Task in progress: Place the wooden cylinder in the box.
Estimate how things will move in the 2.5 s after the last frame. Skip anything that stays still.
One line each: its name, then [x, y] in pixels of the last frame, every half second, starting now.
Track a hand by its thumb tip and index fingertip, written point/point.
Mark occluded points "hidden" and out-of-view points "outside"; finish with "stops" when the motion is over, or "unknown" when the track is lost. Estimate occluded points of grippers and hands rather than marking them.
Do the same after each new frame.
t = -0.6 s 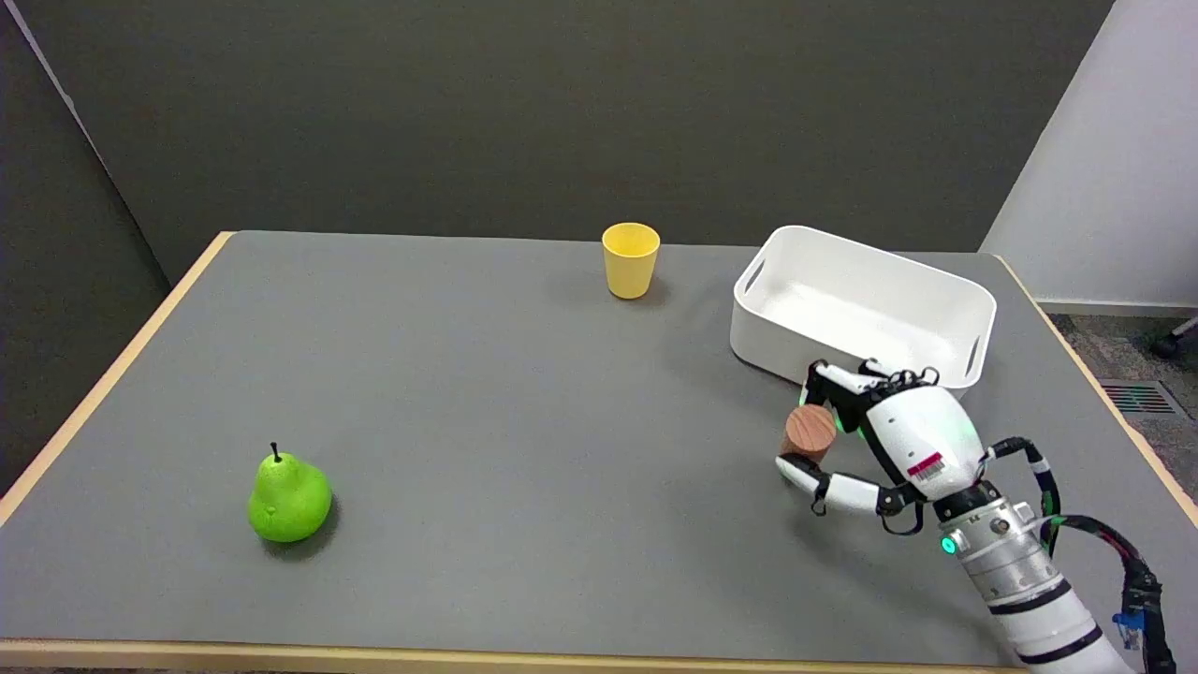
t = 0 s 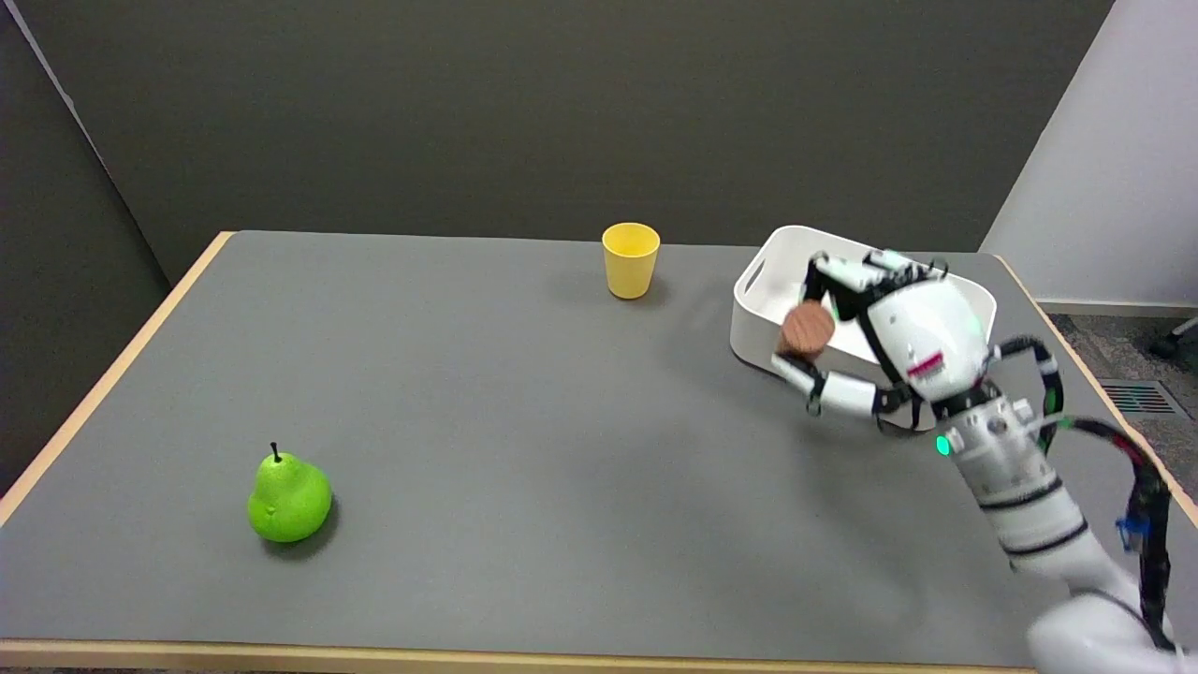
wooden cylinder: [803, 341] [840, 249] [897, 251] [876, 283] [844, 285] [829, 279]
white robot hand: [775, 359]/[809, 301] [816, 263]/[844, 209] [872, 260]/[906, 215] [852, 289]/[885, 246] [827, 288]/[849, 246] [820, 283]/[829, 241]

